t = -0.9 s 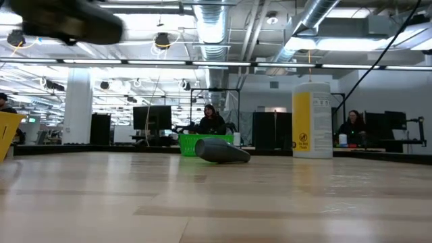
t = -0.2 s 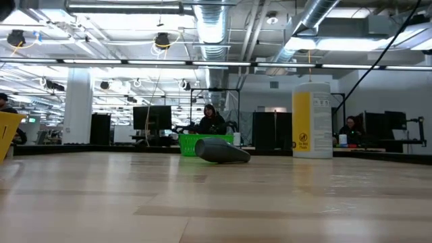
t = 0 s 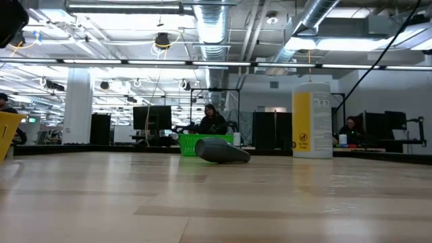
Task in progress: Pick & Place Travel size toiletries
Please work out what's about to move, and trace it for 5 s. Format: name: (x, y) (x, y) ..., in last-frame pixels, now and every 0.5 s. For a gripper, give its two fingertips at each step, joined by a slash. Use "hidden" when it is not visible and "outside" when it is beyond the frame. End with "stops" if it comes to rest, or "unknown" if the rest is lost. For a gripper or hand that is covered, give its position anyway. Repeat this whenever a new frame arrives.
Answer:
dark gray toiletry bottle: (221, 151) (221, 151) (221, 151) (221, 151) (221, 151) (222, 151) (223, 151) (222, 151) (213, 123) (179, 39) (118, 1)
robot's left gripper: outside outside (84, 58)/(102, 32) (205, 65)/(215, 49) (228, 104)/(240, 91) (231, 132)/(248, 127) (227, 155)/(244, 152) (222, 163)/(236, 161) (216, 149)/(229, 146) (187, 58)/(196, 41) (103, 0)/outside
robot's right gripper: outside outside outside outside outside outside outside outside (414, 17)/(414, 17) (414, 20)/(413, 20) (413, 20)/(413, 20)

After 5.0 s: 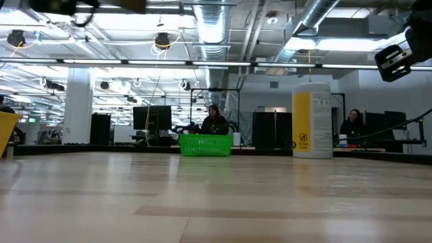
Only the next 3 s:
robot's left gripper: (103, 0)/outside outside outside outside outside outside outside

